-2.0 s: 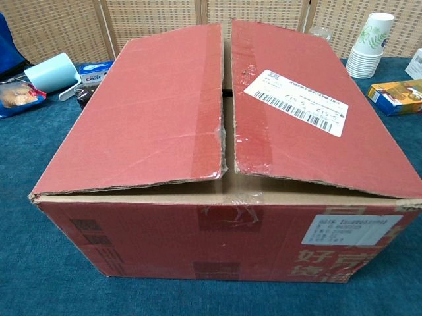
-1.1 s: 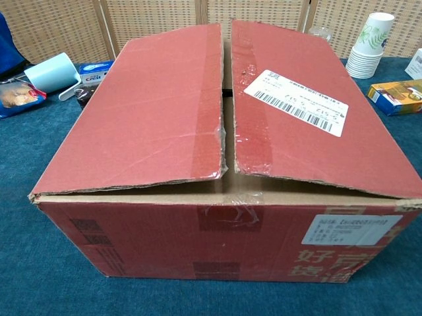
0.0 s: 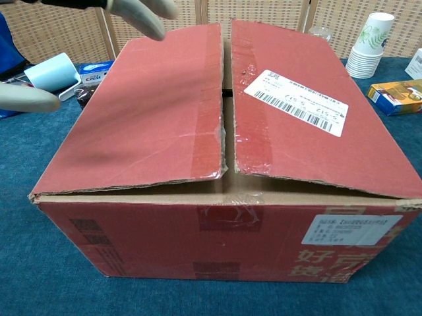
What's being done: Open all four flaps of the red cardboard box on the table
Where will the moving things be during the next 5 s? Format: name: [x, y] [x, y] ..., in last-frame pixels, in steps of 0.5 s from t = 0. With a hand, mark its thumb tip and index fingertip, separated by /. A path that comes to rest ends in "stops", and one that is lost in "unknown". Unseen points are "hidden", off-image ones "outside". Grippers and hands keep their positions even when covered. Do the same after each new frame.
left robot hand: [57, 103]/[161, 37] [138, 134]/[226, 76] [160, 143]/[237, 90] [186, 143]/[258, 89] [213, 145]/[280, 89] [217, 149]/[279, 94] [231, 149]/[289, 96] [230, 135]/[289, 83] [203, 90]/[256, 49] [129, 16]/[175, 0] outside

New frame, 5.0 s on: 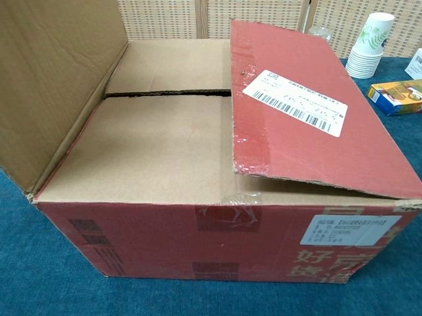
right robot hand: outside outside outside outside outside outside outside [400, 118]/[283, 51] [343, 112]/[227, 57] [310, 109]/[196, 68] [292, 113]/[189, 81]

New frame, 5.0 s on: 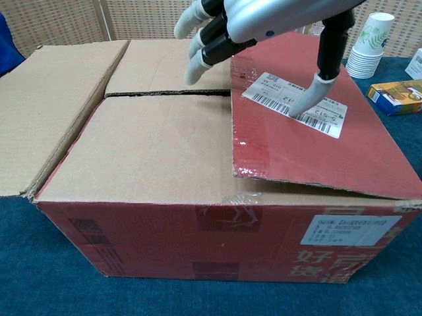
red cardboard box: [226, 157] [226, 157] [226, 157] [226, 156] [229, 155] [237, 153] stops
right robot hand: [292, 113]/[189, 81] [294, 116]/[221, 83] [297, 98]/[237, 64] [327, 50]/[285, 24] [363, 10]/[343, 0] outside outside outside outside outside [409, 55]/[369, 0]

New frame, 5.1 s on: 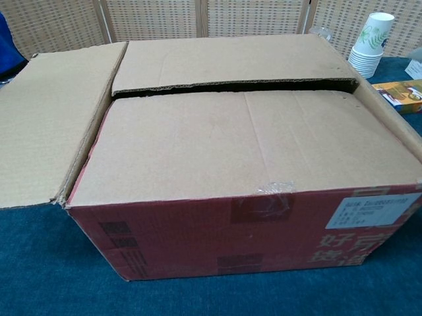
right robot hand: [409, 55]/[369, 0] [343, 86]/[285, 13] [309, 91]/[255, 19] [297, 91]/[244, 21] [290, 74]/[240, 10] [288, 57]/[241, 0] outside outside outside [270, 16]/[237, 0] outside

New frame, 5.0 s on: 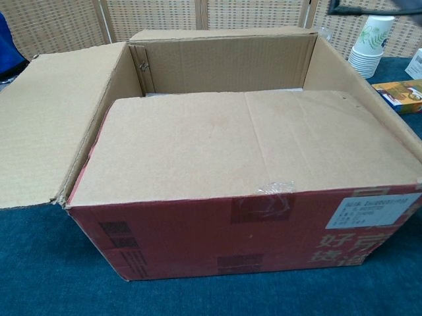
left robot hand: outside outside [0, 77]/[48, 8] [55, 75]/[109, 18] [111, 73]/[162, 28] [167, 88]/[208, 52] [208, 110]/[240, 79] [212, 95]/[245, 68] [209, 61]/[251, 37] [203, 28]/[255, 0] outside

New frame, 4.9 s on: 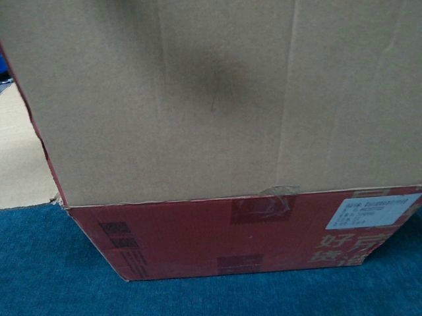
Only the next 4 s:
left robot hand: outside outside outside outside [204, 41]/[367, 32] [267, 175]/[388, 122] [165, 85]/[259, 52] [78, 52]/[137, 34] outside

